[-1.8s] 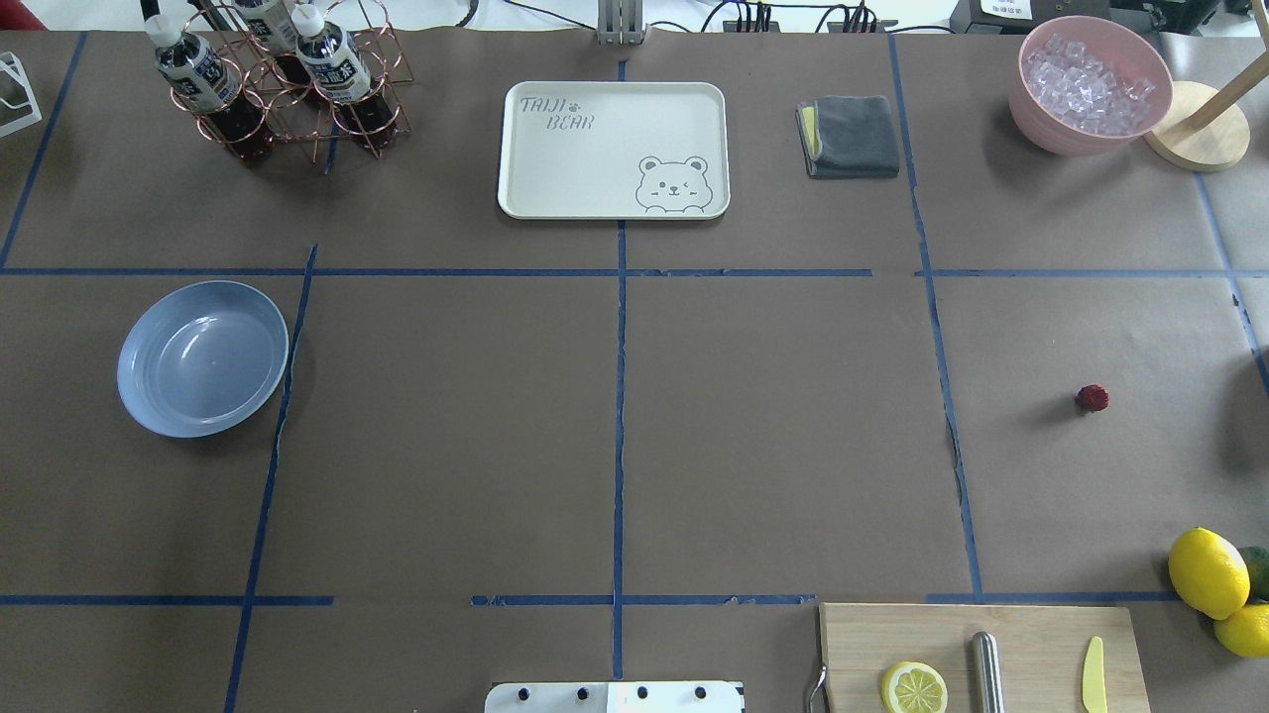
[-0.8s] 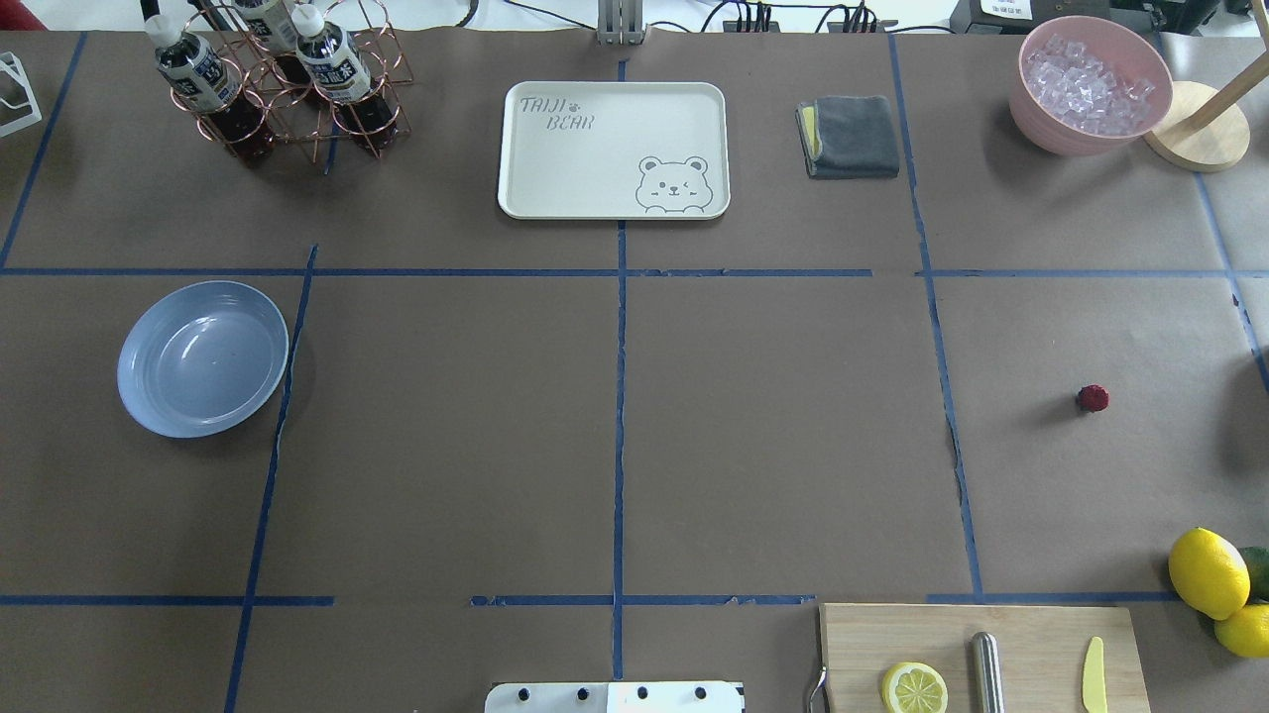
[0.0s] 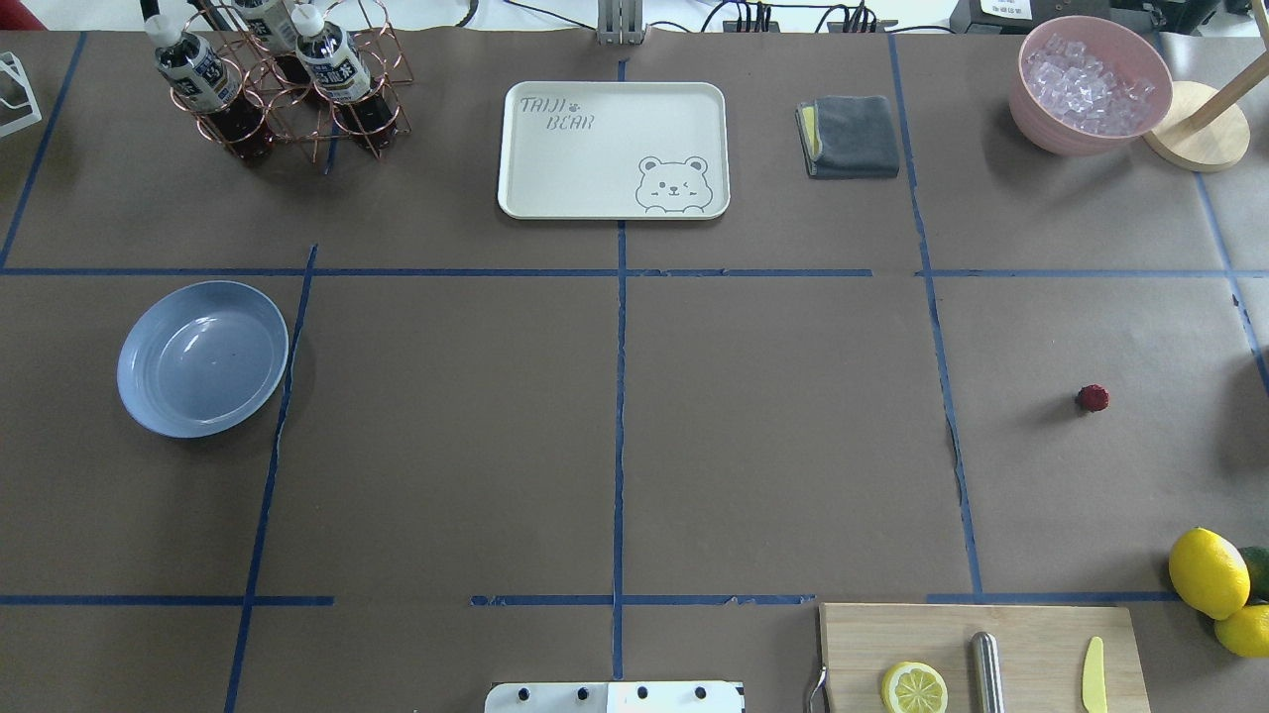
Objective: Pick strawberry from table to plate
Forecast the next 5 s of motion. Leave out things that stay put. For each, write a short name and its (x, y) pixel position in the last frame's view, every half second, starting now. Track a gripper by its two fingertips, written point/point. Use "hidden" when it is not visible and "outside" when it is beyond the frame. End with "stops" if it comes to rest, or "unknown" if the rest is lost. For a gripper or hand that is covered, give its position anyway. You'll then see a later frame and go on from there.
blue plate: (202, 358) (203, 358) (205, 358) (232, 354) (260, 350) (413, 328) (560, 341) (617, 403) stops
robot's left gripper: outside (49, 284)/(103, 300) (139, 344)/(169, 346) (157, 352)/(175, 353) (214, 326)/(216, 326) (389, 279)/(392, 279) (527, 362)/(529, 362) (538, 384)/(541, 385) (522, 382)/(552, 385) (384, 285)/(451, 301) (58, 151)/(128, 190)
robot's right gripper: outside outside outside outside outside outside outside outside outside outside (1260, 248)/outside

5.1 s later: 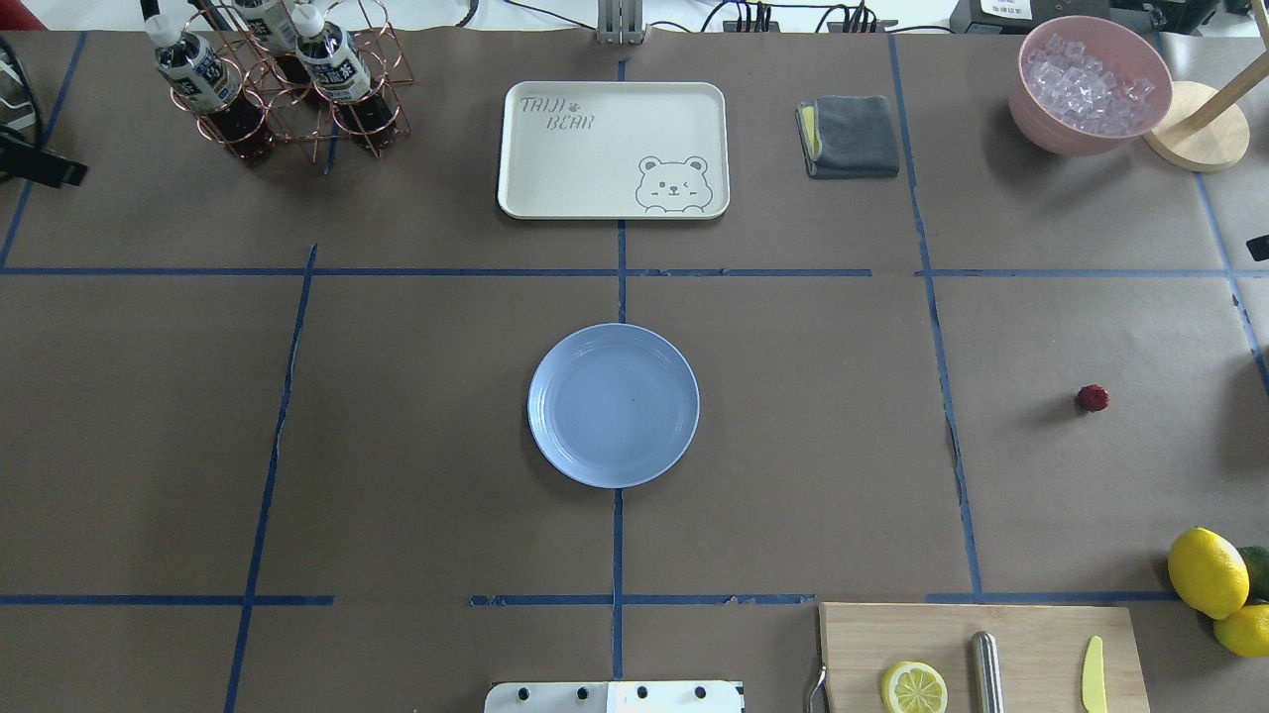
robot's left gripper: (16, 146)/(89, 185) outside outside outside outside stops
robot's right gripper: (1252, 250)/outside (1204, 259)/outside (1129, 306)/(1197, 281) (1083, 367)/(1150, 342) (1075, 390)/(1136, 365) (1062, 403)/(1113, 380) (1060, 391)/(1080, 381) (869, 342)/(892, 336) (672, 358)/(698, 355) (593, 399)/(619, 398) (595, 413)/(620, 412)

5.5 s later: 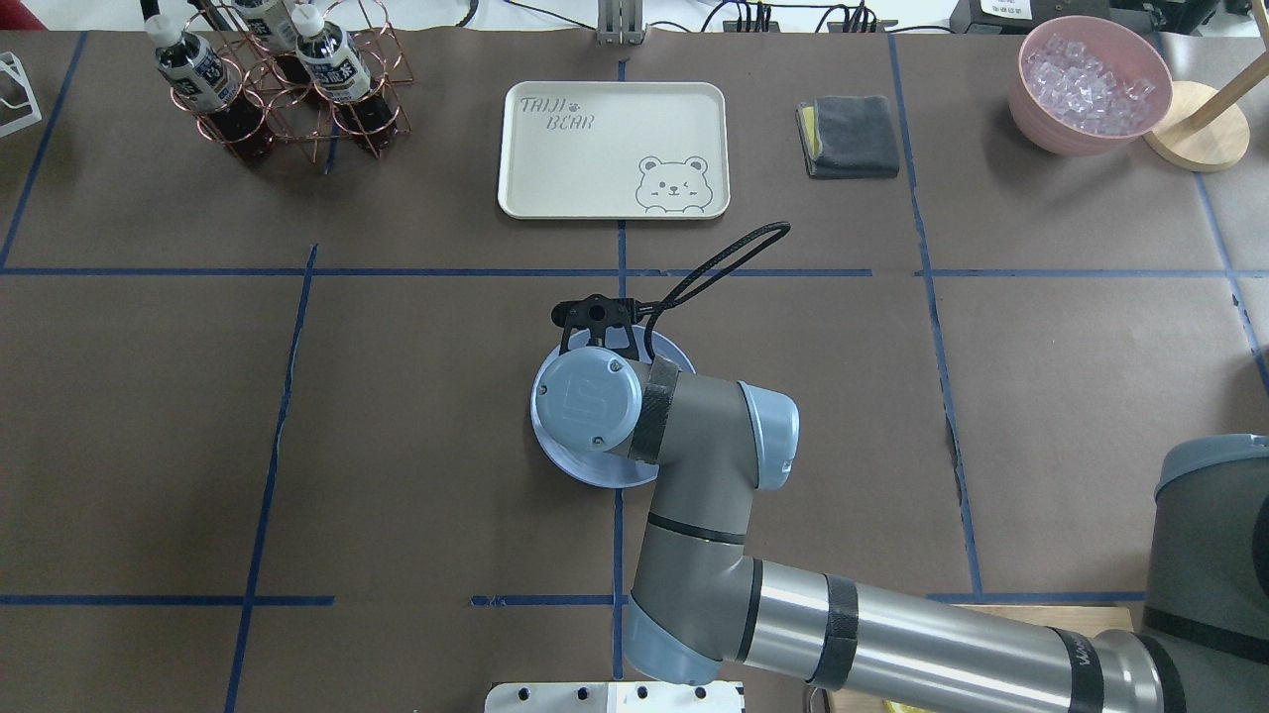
robot's right gripper: (597, 409)/(621, 408) (598, 405)/(622, 404) (599, 403)/(625, 401) (587, 381)/(658, 376) (758, 256)/(831, 236) (1080, 177)/(1150, 144) outside outside outside outside outside

